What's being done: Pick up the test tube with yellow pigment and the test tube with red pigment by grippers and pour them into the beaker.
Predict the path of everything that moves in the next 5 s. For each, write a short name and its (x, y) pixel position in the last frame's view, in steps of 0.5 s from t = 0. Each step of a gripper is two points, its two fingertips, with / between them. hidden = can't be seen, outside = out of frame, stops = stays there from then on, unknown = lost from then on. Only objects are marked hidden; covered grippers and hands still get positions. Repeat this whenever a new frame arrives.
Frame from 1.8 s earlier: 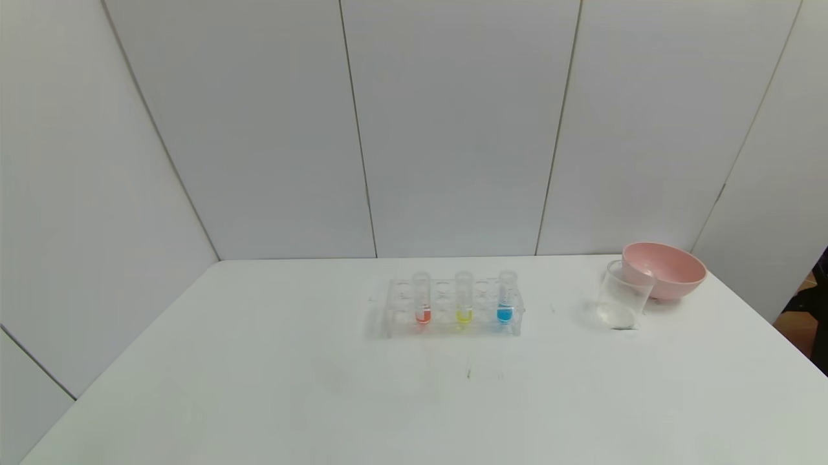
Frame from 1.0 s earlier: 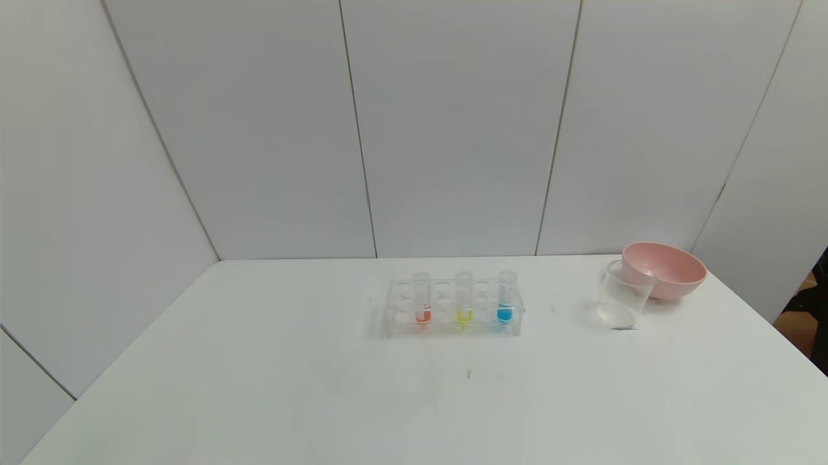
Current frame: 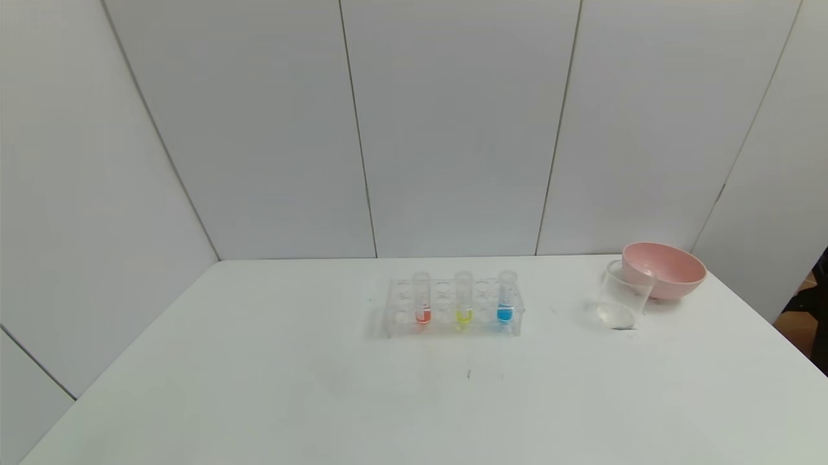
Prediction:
robot's right gripper: outside outside outside (798, 319)/outside (713, 309)/(770, 298) (601, 290)/(671, 289) (483, 301)/(561, 295) (410, 314)/(481, 306) (389, 311)/(451, 306) (393, 308)/(450, 302) (393, 292)/(447, 290)

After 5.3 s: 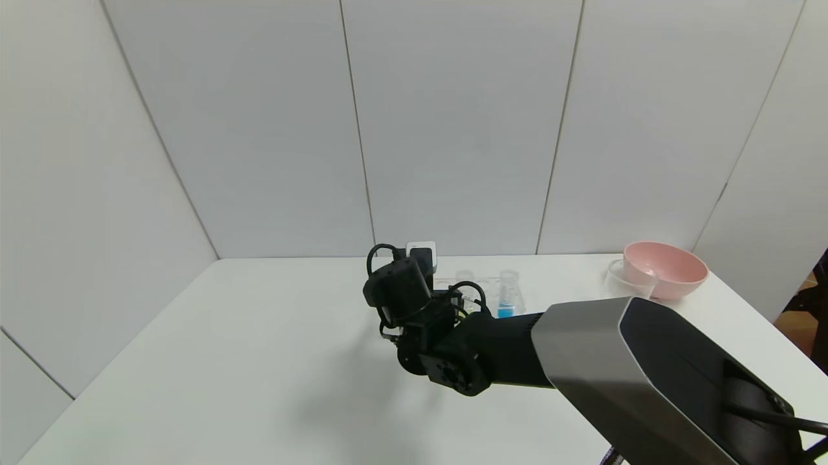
test tube with red pigment: hidden hidden hidden hidden hidden hidden hidden (505, 297) (584, 289) (662, 273) (690, 268)
robot's right gripper: (397, 289)/(450, 288) (398, 288)/(450, 286) (408, 289)/(439, 287) (417, 289)/(431, 289) (417, 287)/(431, 287) (419, 252)/(435, 250) (428, 266)/(445, 263) (471, 291)/(488, 285) (573, 285)/(584, 275) (649, 264)/(658, 255) (672, 260)/(680, 250)

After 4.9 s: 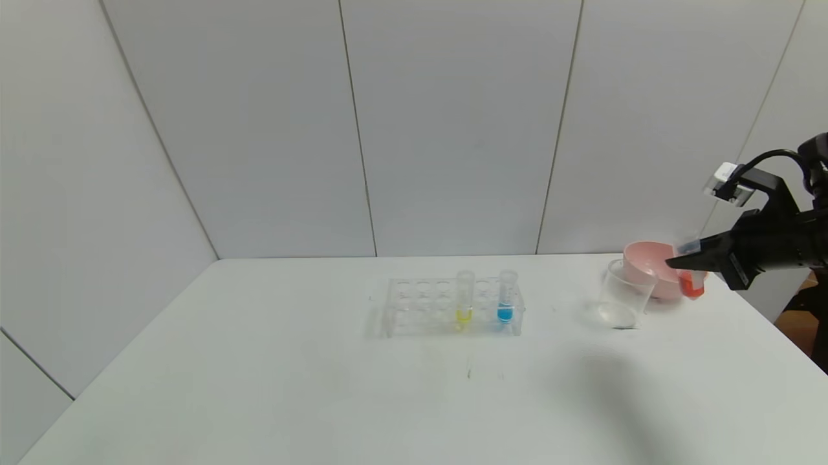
test tube with red pigment: (690, 269) (696, 265) (705, 260) (693, 260) (684, 266) (688, 270) (690, 269) (692, 268) (693, 267) (689, 266) (685, 263)
robot's right gripper: (672, 262)/(680, 253) (679, 262)/(686, 252) (688, 260)/(694, 249) (678, 264)/(683, 252) (672, 272)/(676, 259) (674, 275)/(678, 262) (680, 278)/(683, 264) (683, 276)/(686, 262) (685, 273)/(687, 259) stops

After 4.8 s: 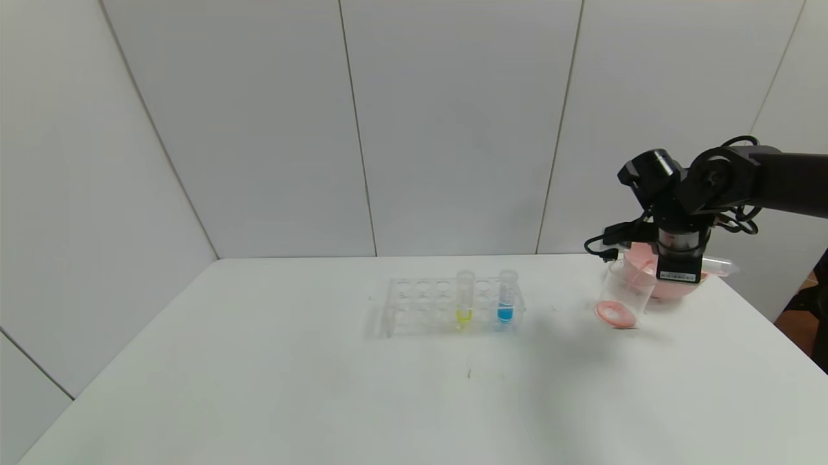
test tube with red pigment: (686, 265) (685, 259) (686, 253) (683, 252) (690, 249) (697, 221) (704, 193) (706, 185) (694, 212) (678, 243) (671, 249)
robot's right gripper: (681, 270)/(682, 256) (679, 265)/(680, 250) (681, 258)/(681, 243) (679, 257)/(679, 242) (678, 255)/(681, 241) (687, 239)/(695, 228) (693, 197)/(705, 194) (698, 158)/(713, 158) (680, 201)/(694, 202) (671, 234)/(684, 235) (663, 239)/(676, 240)

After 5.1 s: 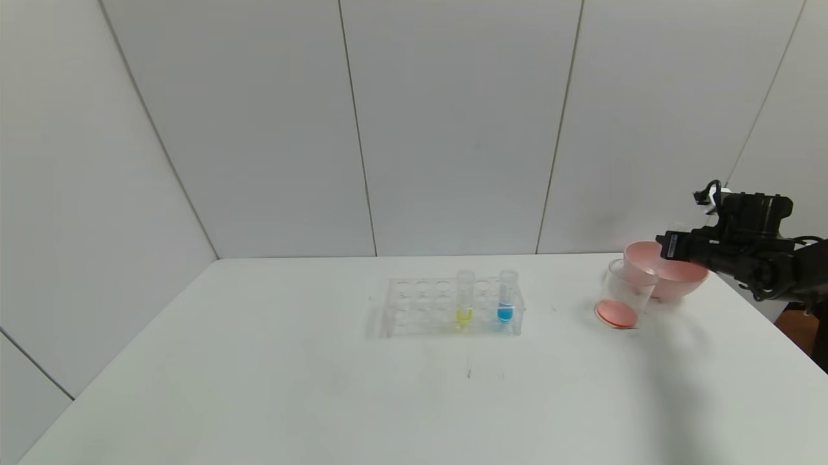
test tube with red pigment: (670, 249) (667, 259) (663, 266) stops
robot's right gripper: (662, 239)/(675, 240) (657, 239)/(680, 242) (654, 233)/(692, 236) (644, 217)/(690, 219) (617, 227)/(669, 227) (588, 264)/(648, 261) (558, 304)/(628, 302) (506, 312)/(575, 307) (462, 308)/(526, 303) (438, 304)/(497, 300) (436, 291)/(491, 289)

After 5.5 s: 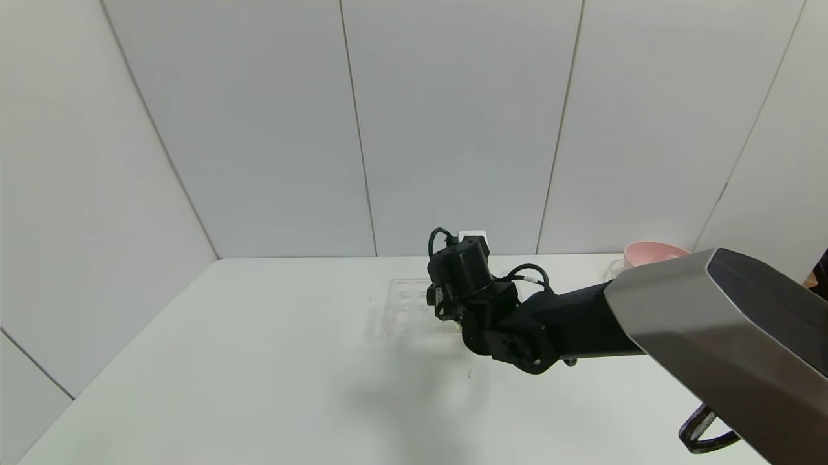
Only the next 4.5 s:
test tube with yellow pigment: (464, 301) (464, 301) (464, 301) (464, 301) (464, 300) (466, 283) (475, 266) (485, 261) (528, 267) (631, 263)
robot's right gripper: (439, 285)/(491, 284) (440, 286)/(491, 285) (439, 287)/(491, 286) (452, 287)/(479, 287) (458, 287)/(473, 287) (461, 272)/(476, 271) (468, 253)/(484, 252) (473, 249)/(491, 248) (518, 257)/(535, 255) (620, 252)/(634, 249)

